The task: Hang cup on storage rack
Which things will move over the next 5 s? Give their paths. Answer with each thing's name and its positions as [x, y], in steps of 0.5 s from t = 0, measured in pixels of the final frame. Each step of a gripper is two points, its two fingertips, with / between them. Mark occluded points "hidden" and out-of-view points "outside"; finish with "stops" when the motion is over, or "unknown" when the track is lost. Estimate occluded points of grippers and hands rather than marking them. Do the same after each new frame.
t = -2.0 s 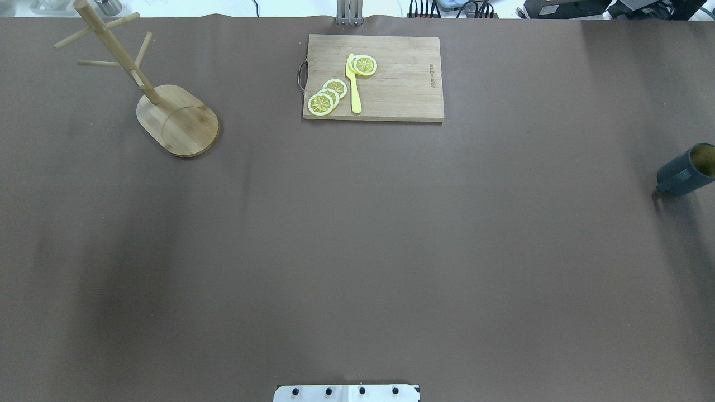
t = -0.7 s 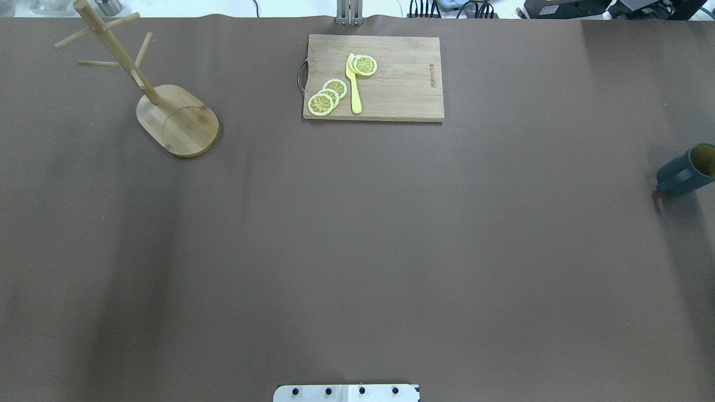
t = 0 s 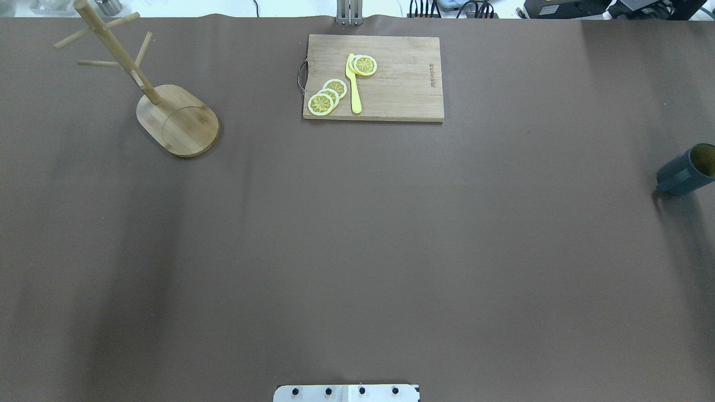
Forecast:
dark teal mug: [687, 170] [687, 170] [687, 170] [666, 161] [620, 146] [525, 174] [436, 212] [391, 226] [368, 226] [357, 226] [354, 226]
robot's left gripper: outside outside outside outside outside [8, 147]/[43, 151] [134, 148]/[163, 164] [223, 162]/[245, 189] [267, 203]/[289, 234] [285, 226]/[305, 257] [303, 233]/[323, 263]
robot's right gripper: outside outside [707, 162]/outside [707, 155]/[709, 155] [646, 142]/[648, 143] [535, 171]/[536, 172] [457, 215]/[459, 215] [415, 223]/[416, 223] [386, 224]/[387, 223] [369, 209]/[386, 208] [415, 170]/[457, 171]

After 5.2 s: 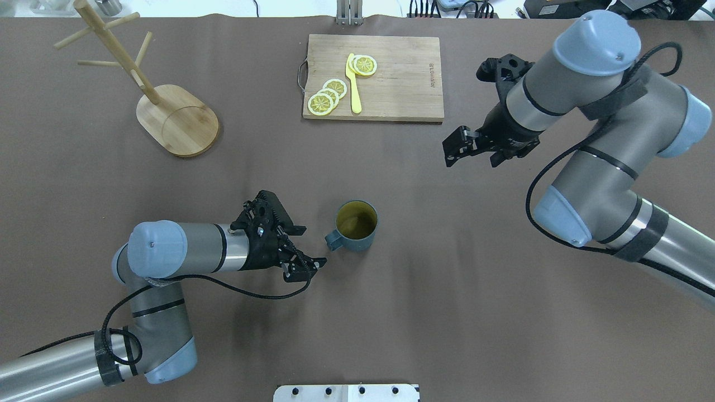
dark teal mug: [354, 226] [354, 226] [354, 226] [354, 225] [353, 220] [326, 183] [283, 129] [239, 74] [195, 19] [168, 15] [140, 23]
robot's left gripper: [305, 232]/[324, 261] [311, 232]/[328, 262] [320, 232]/[336, 259] [326, 234]/[336, 249] [333, 242]/[337, 249] [294, 189]/[300, 193] [246, 113]/[250, 108] [212, 49]/[211, 39] [195, 27]/[190, 15] [164, 24]/[157, 12] [135, 33]/[127, 22]
robot's right gripper: [444, 165]/[486, 164] [481, 155]/[522, 154] [507, 152]/[547, 148] [515, 155]/[554, 151] [522, 153]/[561, 150] [608, 144]/[647, 140] [670, 149]/[711, 145] [684, 152]/outside [683, 150]/outside [681, 147]/outside [679, 144]/outside

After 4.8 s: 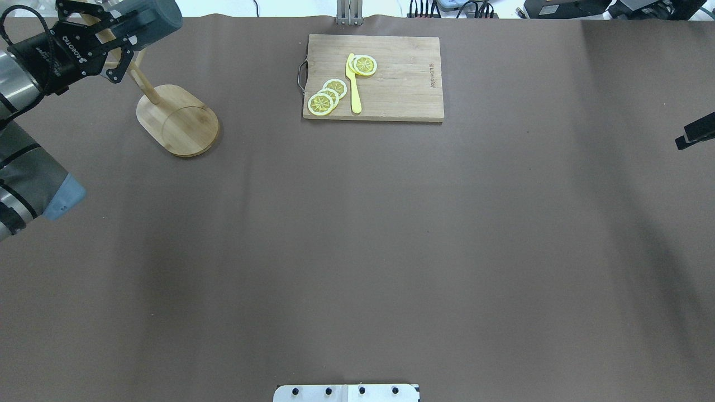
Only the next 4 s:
dark teal mug: [146, 19] [133, 28] stops
robot's left gripper: [146, 27]/[139, 15] [130, 37]/[122, 26] [119, 57]/[89, 14] [49, 91]/[23, 46] outside outside outside outside outside
robot's right gripper: [680, 145]/outside [679, 144]/outside [678, 142]/outside [678, 141]/outside [691, 133]/outside outside outside outside outside

